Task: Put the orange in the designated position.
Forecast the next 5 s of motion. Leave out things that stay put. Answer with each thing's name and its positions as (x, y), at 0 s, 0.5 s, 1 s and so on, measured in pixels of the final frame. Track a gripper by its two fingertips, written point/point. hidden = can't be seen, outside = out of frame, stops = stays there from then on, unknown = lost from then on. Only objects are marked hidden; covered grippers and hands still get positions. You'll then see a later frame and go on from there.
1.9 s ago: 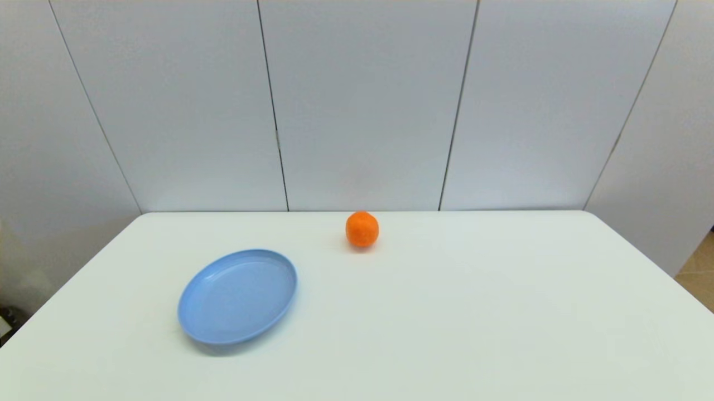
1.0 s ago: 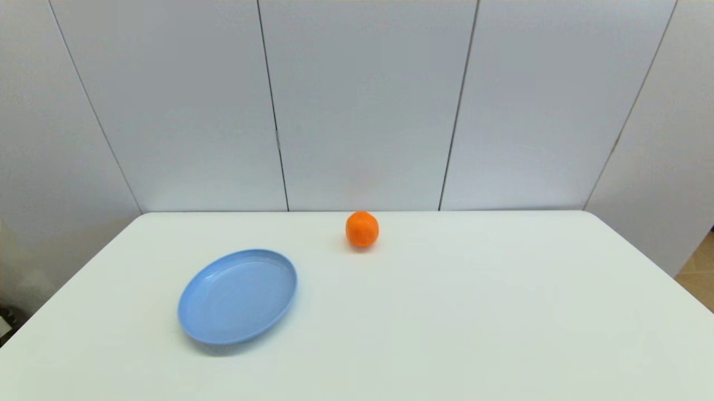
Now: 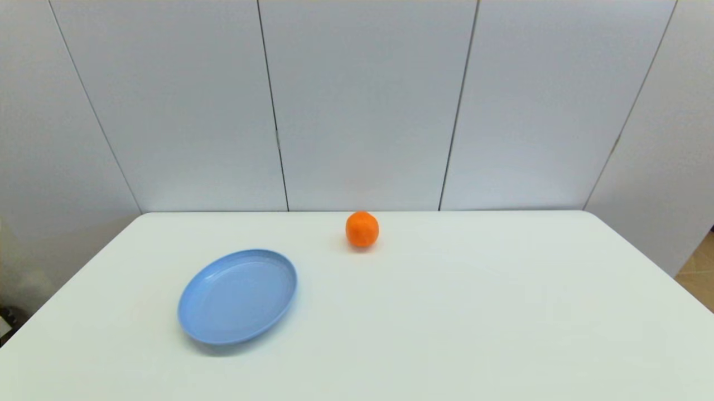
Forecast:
robot's left gripper: outside outside outside outside/(59, 200) (148, 116)/(208, 145) (248, 131)/(296, 147) (316, 162)/(358, 168) (343, 201)/(383, 207) (346, 218)/(384, 223) (348, 222)/(386, 227) (353, 228)/(381, 232)

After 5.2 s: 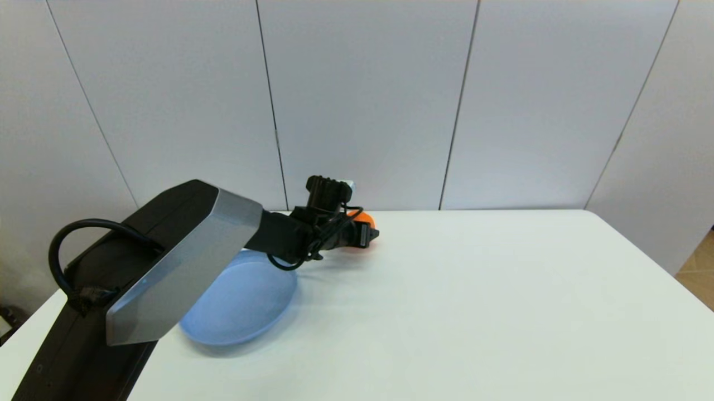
orange: (360, 229) (354, 208) (330, 178) (278, 156) (205, 221) (167, 314) (164, 364) (172, 385) (179, 387) stops
robot's left gripper: (352, 229)/(379, 233) (348, 209)/(375, 213) (328, 180)/(359, 182) (280, 155)/(317, 156) (210, 215)/(250, 223) (175, 305)/(215, 321) (168, 357)/(207, 377) (174, 381)/(212, 400) (181, 387)/outside stops

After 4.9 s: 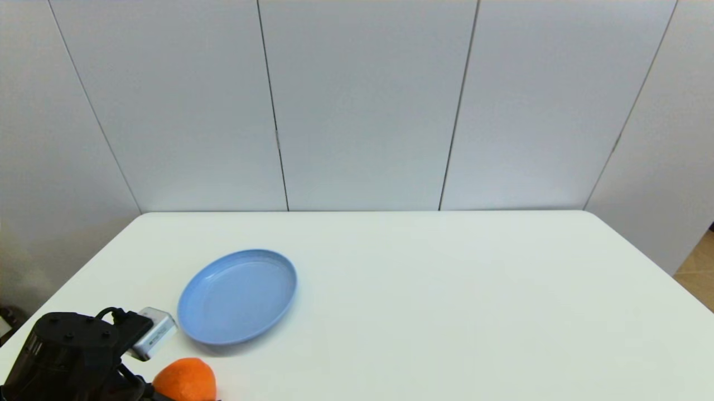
robot's left gripper: (183, 387)/outside (183, 386)/outside (180, 385)/outside (177, 381)/outside (183, 327)/(237, 347) (166, 264)/(227, 278) (111, 222)/(182, 239) outside/(75, 236) outside outside outside

